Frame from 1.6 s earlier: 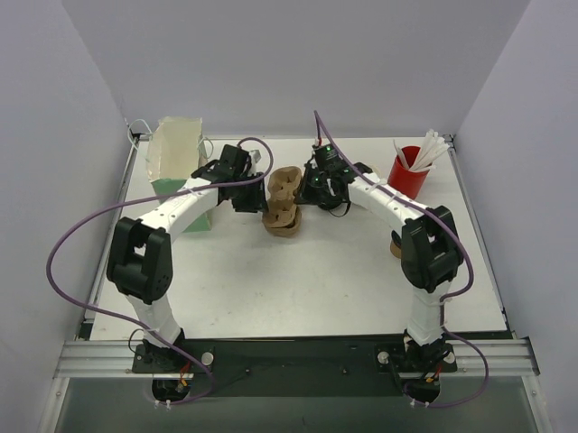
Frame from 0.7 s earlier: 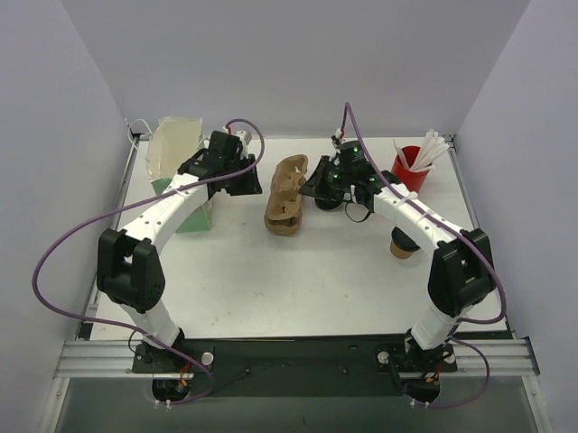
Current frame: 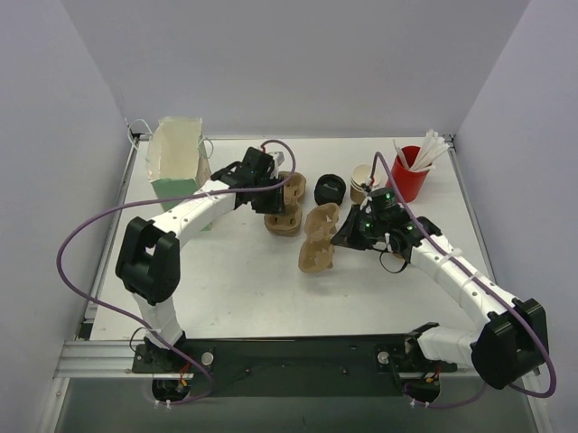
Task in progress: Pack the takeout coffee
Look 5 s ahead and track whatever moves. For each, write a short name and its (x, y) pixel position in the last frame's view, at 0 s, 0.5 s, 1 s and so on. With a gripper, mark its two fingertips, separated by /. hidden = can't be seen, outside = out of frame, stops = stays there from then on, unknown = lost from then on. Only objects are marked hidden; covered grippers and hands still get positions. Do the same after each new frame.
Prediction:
green and white paper bag: (182, 179) (182, 179) (182, 179) (182, 179) (182, 179) (182, 179) (182, 179) (182, 179) (182, 179) (188, 179) (197, 181)
brown pulp cup carrier: (319, 238) (326, 245) (334, 252) (339, 256) stops
stack of brown pulp cup carriers: (284, 204) (284, 204) (284, 204) (284, 200) (285, 190) (287, 174) stops
robot's left gripper: (276, 212)/(285, 213) (275, 210)/(284, 210) (253, 173)/(262, 172) (148, 139)/(161, 131) (112, 142)/(128, 132) (131, 145)/(148, 139) (136, 130)/(149, 127) (139, 139)/(152, 137) (145, 151)/(154, 150) (158, 148)/(158, 148) (181, 152)/(181, 152)
robot's right gripper: (330, 242)/(330, 242) (345, 264)/(348, 265) (319, 222)/(338, 225) (280, 243)/(297, 243) (284, 218)/(300, 220) (280, 201)/(296, 202) (276, 193)/(293, 194) (276, 192)/(294, 193) (282, 193)/(299, 194) (296, 201)/(314, 203) (326, 242)/(343, 239)

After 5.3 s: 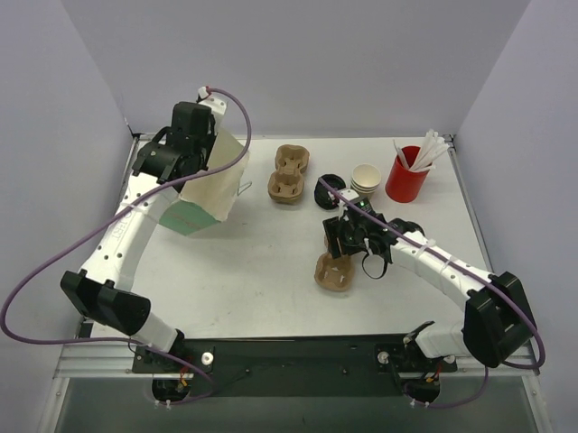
brown pulp cup carrier: (339, 256) (337, 256) (327, 246) (325, 246) (324, 246) (317, 245) (310, 244) stops
robot's right gripper: (329, 250)/(344, 245) (329, 264)/(342, 256) (315, 253)/(329, 245) (310, 254)/(326, 245) (322, 249)/(336, 239) (307, 269)/(319, 260) (279, 247)/(294, 241) (308, 245)/(322, 237) (303, 248)/(316, 239) (301, 249)/(313, 241) (305, 245)/(312, 241)

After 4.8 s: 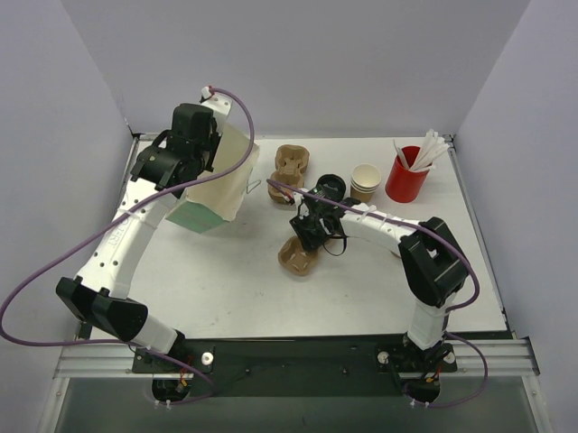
green and white paper bag: (210, 181) (216, 192) (229, 204) (232, 212) (229, 214) (228, 211) (233, 214) (243, 220) (248, 221) (255, 222) (261, 223)
brown pulp cup carrier: (309, 244) (316, 235) (309, 217) (288, 207) (273, 204) (267, 213) (262, 218) (255, 221) (256, 221) (261, 225) (266, 227)
robot's left gripper: (199, 152)/(199, 152) (205, 163)/(205, 163) (228, 180)/(228, 180) (233, 183)/(233, 183) (234, 182)/(234, 182) (232, 179)/(232, 179) (234, 186)/(234, 186) (241, 190)/(241, 190) (246, 190)/(246, 190) (259, 193)/(259, 193) (268, 196)/(268, 196)
robot's right gripper: (304, 248)/(311, 243) (312, 237)/(320, 232) (311, 217)/(319, 211) (282, 210)/(289, 204) (267, 208)/(273, 202) (262, 217)/(268, 212) (261, 220)/(266, 214) (257, 222)/(263, 216) (261, 217)/(268, 211) (258, 216)/(266, 211) (263, 211)/(270, 206)

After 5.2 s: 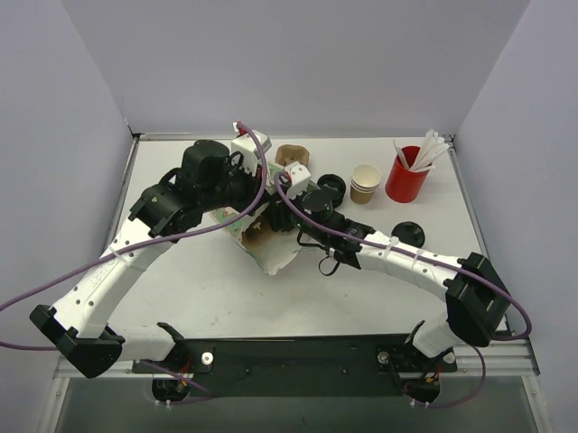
green and white paper bag: (264, 223) (272, 227) (280, 231) (282, 237) (279, 244) (275, 247) (273, 249) (272, 250) (270, 248) (270, 242) (272, 240)
brown pulp cup carrier: (269, 227) (276, 234) (283, 241) (284, 247) (279, 252) (275, 254) (274, 256) (274, 257) (272, 255) (269, 250) (267, 249)
robot's left gripper: (270, 196)/(270, 196) (270, 196)/(270, 196) (276, 193)/(276, 193) (270, 206)/(270, 206) (263, 209)/(263, 209) (256, 212)/(256, 212) (253, 214)/(253, 214) (253, 214)/(253, 214) (253, 214)/(253, 214) (253, 202)/(253, 202) (256, 210)/(256, 210)
robot's right gripper: (263, 211)/(270, 207) (262, 215)/(270, 210) (276, 226)/(284, 221) (280, 245)/(288, 240) (276, 247)/(284, 241) (274, 252)/(282, 246) (272, 255)/(282, 247) (271, 254)/(284, 243) (265, 237)/(280, 226) (269, 202)/(288, 191) (349, 196)/(375, 199)

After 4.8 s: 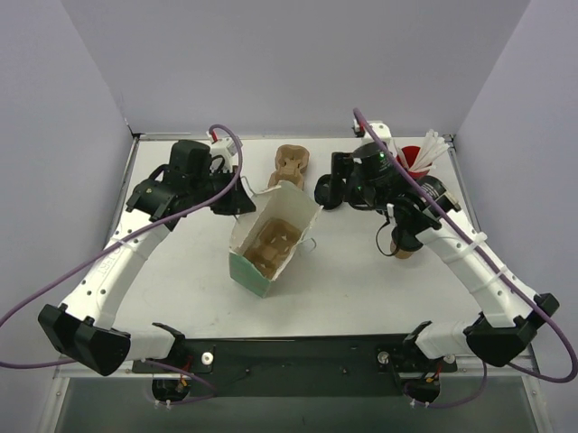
green and white paper bag: (272, 240) (272, 240) (275, 246) (271, 249) (268, 251) stops
brown coffee cup with black lid: (406, 241) (406, 241) (406, 241) (406, 241) (406, 241) (406, 241) (406, 241) (406, 241) (406, 241) (406, 241) (392, 218)
robot's left gripper: (255, 208)/(255, 208) (257, 207)/(257, 207) (261, 211)/(261, 211) (257, 220)/(257, 220) (249, 219)/(251, 219) stops
robot's right gripper: (326, 186)/(351, 185) (381, 221)/(408, 232) (399, 219)/(424, 236) (391, 216)/(416, 232) (387, 216)/(412, 231) (394, 223)/(421, 238) (392, 224)/(419, 238) (394, 226)/(418, 239) (395, 227)/(418, 239) (396, 227)/(418, 238) (397, 219)/(419, 231)

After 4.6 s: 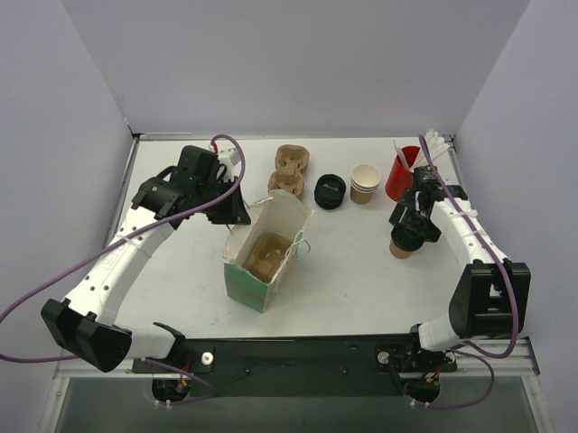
green and white paper bag: (266, 251) (266, 251) (266, 251) (272, 249) (286, 249) (300, 248) (305, 246) (309, 251) (313, 256) (313, 258) (313, 261)
brown pulp cup carrier: (266, 262) (266, 262) (266, 262) (269, 259) (280, 256) (294, 254) (298, 249) (302, 251) (305, 254) (308, 260) (311, 266)
brown coffee cup with black lid: (406, 241) (388, 210) (370, 180) (345, 174) (338, 181) (348, 196) (347, 216) (347, 230) (345, 242) (338, 236) (331, 230)
robot's left gripper: (248, 221)/(250, 221) (248, 221)/(250, 221) (247, 221)/(249, 221) (252, 221)/(253, 221) (272, 219)/(273, 219) (290, 218)/(290, 218) (298, 215)/(299, 216) (305, 219)/(306, 219) (306, 222)/(306, 222) (303, 208)/(303, 208) (303, 217)/(304, 217)
robot's right gripper: (396, 227)/(417, 238) (399, 208)/(420, 219) (368, 158)/(392, 168) (333, 155)/(358, 163) (329, 162)/(354, 169) (347, 183)/(372, 188) (335, 206)/(359, 208) (329, 233)/(354, 231) (335, 233)/(360, 231) (330, 221)/(355, 217) (317, 221)/(342, 214)

